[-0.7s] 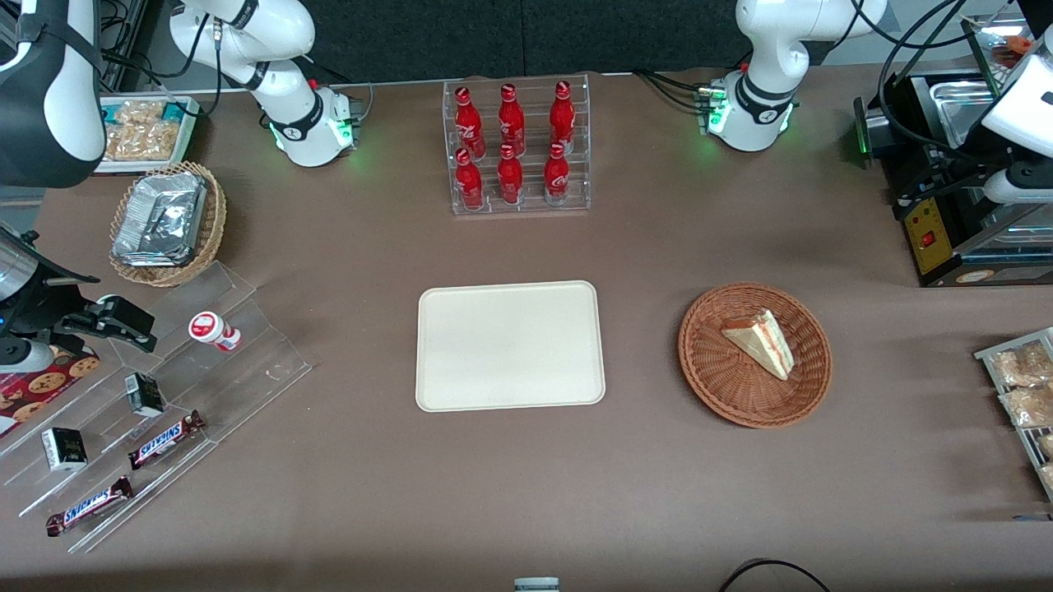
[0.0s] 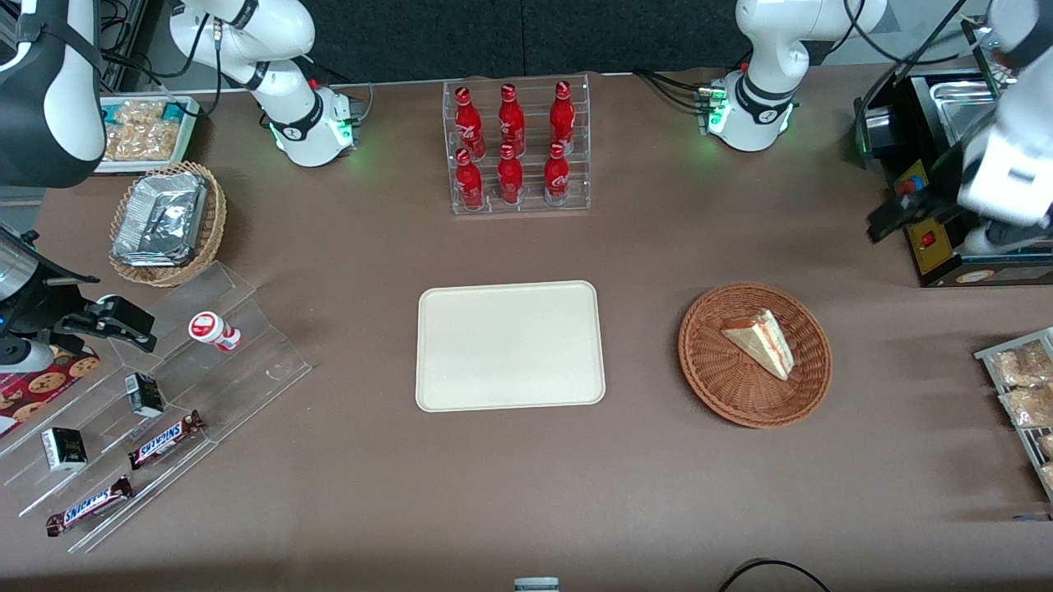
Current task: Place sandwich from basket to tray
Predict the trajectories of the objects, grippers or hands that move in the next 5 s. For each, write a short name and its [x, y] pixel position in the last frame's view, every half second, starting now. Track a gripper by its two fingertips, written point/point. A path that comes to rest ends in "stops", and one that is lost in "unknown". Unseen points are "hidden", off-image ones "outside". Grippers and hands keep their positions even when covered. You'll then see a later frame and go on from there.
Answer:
triangular sandwich: [760, 342] [760, 342] [760, 342] [760, 342] [760, 343] [686, 342] [601, 340] [535, 341] [516, 349] stops
gripper: [873, 238]/[932, 219] [816, 326]/[852, 292] [772, 353]/[801, 319] [756, 351]/[781, 321] [758, 346]/[769, 334] [718, 341]/[727, 334] [605, 326]/[616, 323] [513, 328]/[532, 330] [508, 342]/[530, 344] [500, 340]/[539, 343] [508, 350]/[555, 348]

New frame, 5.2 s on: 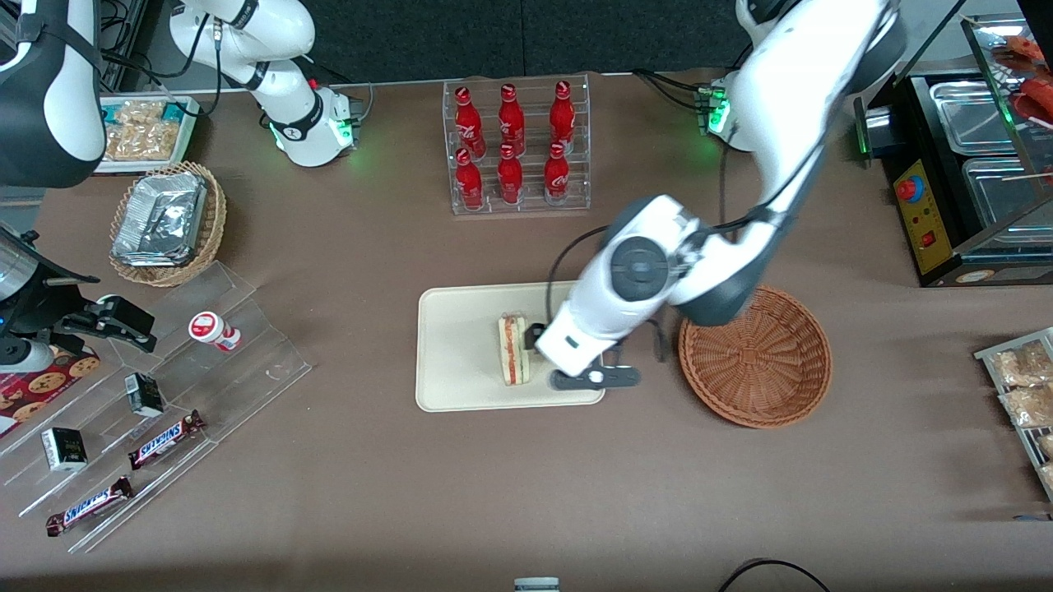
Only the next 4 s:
gripper: [538, 349]/[589, 347] [669, 329]/[722, 332] [799, 261]/[858, 261] [856, 200]/[924, 197] [867, 212]/[935, 207] [843, 217]/[912, 215] [860, 221]/[928, 217] stops

